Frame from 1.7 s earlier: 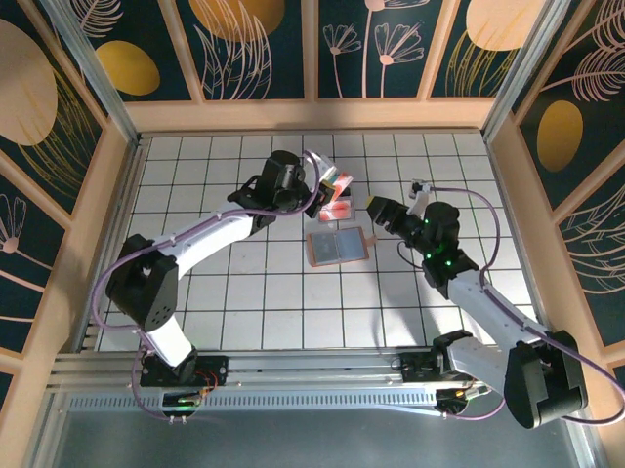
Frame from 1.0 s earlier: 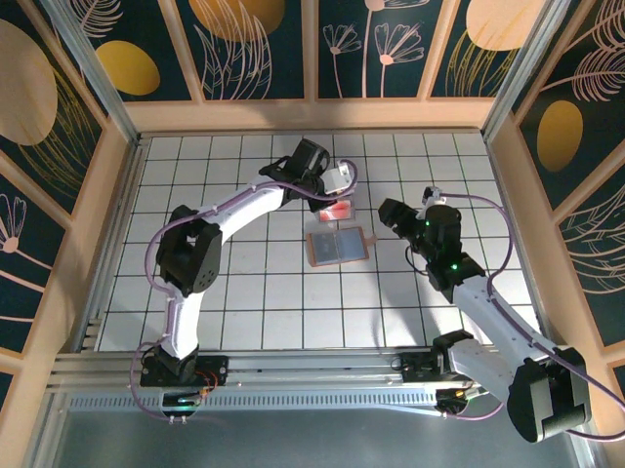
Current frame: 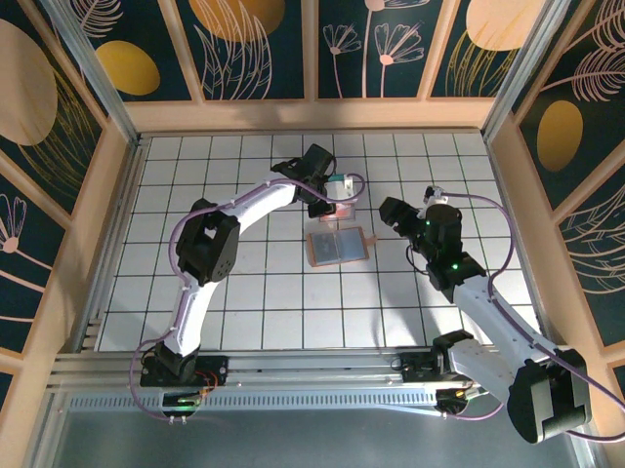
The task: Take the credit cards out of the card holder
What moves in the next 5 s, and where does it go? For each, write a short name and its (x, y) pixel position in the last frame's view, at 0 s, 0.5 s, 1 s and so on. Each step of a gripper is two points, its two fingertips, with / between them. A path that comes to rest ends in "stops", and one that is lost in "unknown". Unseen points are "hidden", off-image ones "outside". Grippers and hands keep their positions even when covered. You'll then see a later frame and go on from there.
robot's left gripper: (332, 206)/(332, 206) (333, 205)/(333, 207) (332, 201)/(333, 211) (332, 199)/(334, 209) (314, 180)/(325, 202) (258, 180)/(293, 192) (226, 207)/(260, 196) (227, 213)/(260, 199) (228, 214)/(261, 201) (233, 215)/(266, 204) (234, 213)/(267, 202)
robot's right gripper: (386, 201)/(404, 211) (386, 201)/(404, 211) (385, 201)/(404, 210) (384, 202)/(402, 211) (354, 202)/(374, 206) (321, 229)/(343, 227) (318, 249)/(338, 245) (317, 251)/(336, 247) (320, 250)/(332, 247) (322, 251)/(330, 250) (328, 246)/(341, 245)

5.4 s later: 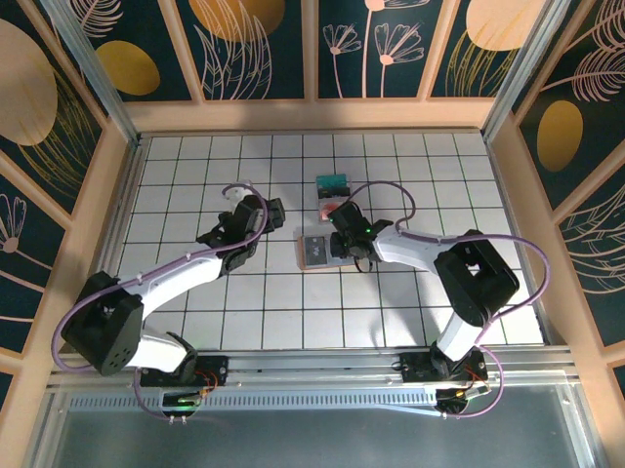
robot's left gripper: (238, 212)/(272, 203) (250, 218)/(284, 215) (270, 218)/(304, 220) (262, 232)/(295, 234) (266, 239)/(298, 241) (266, 242)/(298, 244) stops
robot's right gripper: (338, 246)/(351, 246) (345, 242)/(358, 243) (356, 234)/(369, 236) (358, 227)/(367, 229) (330, 244)/(335, 246) (323, 250)/(328, 251) stops

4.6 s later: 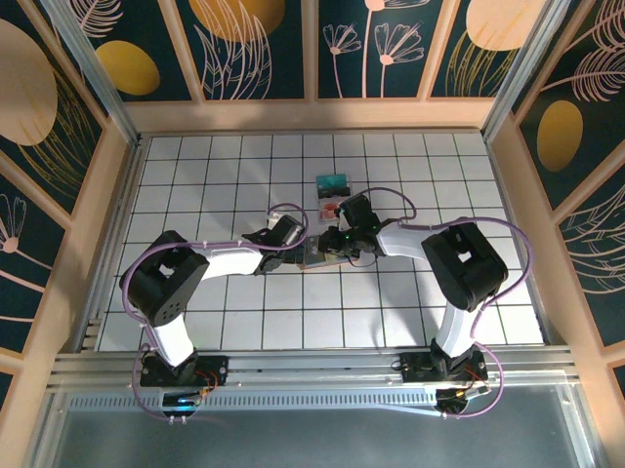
black card: (314, 250) (314, 249) (314, 249) (314, 248) (314, 248) (314, 248) (314, 247) (317, 247) (323, 246) (332, 243) (342, 227)
robot's left gripper: (264, 244)/(296, 247) (264, 244)/(296, 247) (264, 244)/(296, 247) (264, 244)/(297, 246) (265, 244)/(297, 246) (265, 244)/(297, 246) (265, 244)/(297, 246) (264, 244)/(297, 246) (264, 243)/(296, 245) (263, 243)/(295, 245) (264, 225)/(298, 225)
robot's right gripper: (320, 248)/(325, 250) (319, 248)/(324, 250) (319, 246)/(324, 248) (319, 247)/(324, 249) (318, 247)/(322, 249) (316, 248)/(319, 249) (319, 245)/(320, 246) (324, 247)/(324, 247) (331, 246)/(331, 246) (338, 243)/(338, 244) (347, 229)/(347, 229)

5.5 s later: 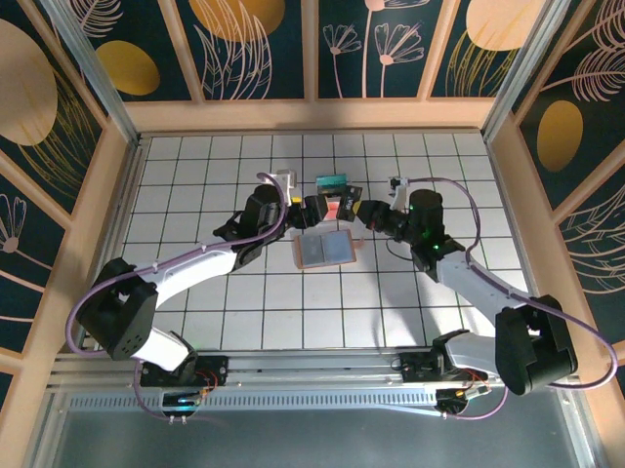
black card: (349, 204) (344, 196) (340, 189) (335, 180) (331, 176) (331, 181) (333, 186) (334, 189) stops
robot's left gripper: (300, 200)/(323, 200) (326, 200)/(339, 201) (335, 197)/(337, 197) (328, 191)/(328, 191) (323, 181)/(323, 181) (323, 186)/(323, 186) (327, 188)/(327, 188) (326, 191)/(326, 191) (325, 189)/(326, 196) (324, 185)/(326, 193) (298, 162)/(316, 191)
robot's right gripper: (355, 206)/(355, 206) (350, 197)/(350, 197) (348, 195)/(348, 195) (349, 199)/(354, 202) (365, 193)/(378, 199) (379, 185)/(400, 196) (383, 185)/(405, 197) (383, 185)/(405, 197) (382, 187)/(404, 199) (383, 188)/(402, 199) (367, 201)/(387, 209)

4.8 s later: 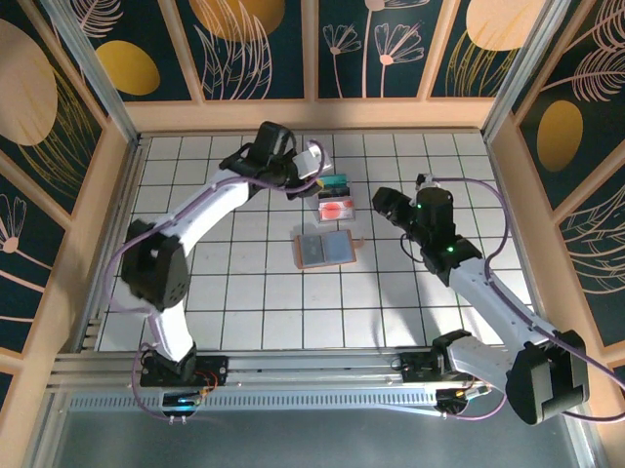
brown card holder: (325, 249) (325, 249) (325, 249) (325, 249) (326, 250) (333, 251) (342, 252) stops
robot's left gripper: (315, 172)/(320, 184) (265, 167)/(297, 186) (226, 212)/(259, 203) (221, 216)/(253, 202) (222, 217)/(253, 203) (227, 215)/(259, 203) (247, 223)/(280, 218) (247, 220)/(280, 215) (247, 220)/(280, 215) (248, 218)/(282, 214) (260, 223)/(294, 225)
robot's right gripper: (379, 193)/(397, 203) (343, 214)/(363, 218) (307, 244)/(326, 241) (302, 254)/(323, 248) (304, 256)/(322, 251) (318, 255)/(325, 253) (330, 253)/(342, 252) (340, 250)/(352, 249) (358, 249)/(367, 249) (368, 242)/(376, 242) (360, 233)/(366, 234)

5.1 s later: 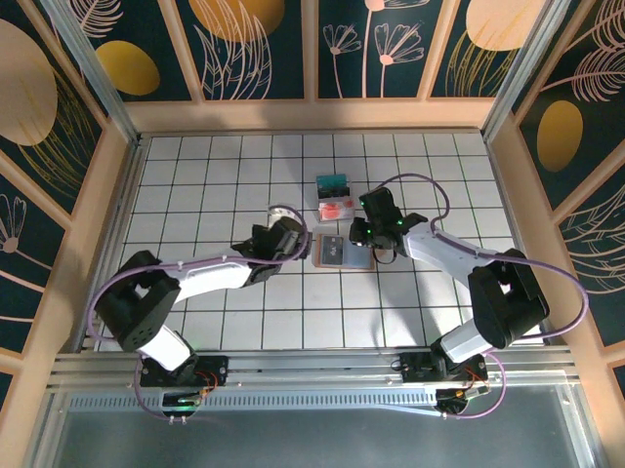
robot's left gripper: (268, 229)/(302, 234) (278, 243)/(310, 253) (279, 246)/(310, 255) (279, 247)/(310, 256) (279, 247)/(311, 256) (279, 247)/(311, 256) (281, 238)/(314, 241) (277, 242)/(310, 245) stops
robot's right gripper: (355, 234)/(361, 235) (341, 244)/(345, 245) (340, 250)/(345, 252) (337, 250)/(341, 251) (335, 249)/(340, 251) (332, 249)/(339, 252) (333, 249)/(339, 252) (332, 250)/(338, 252) (331, 249)/(337, 252) stops

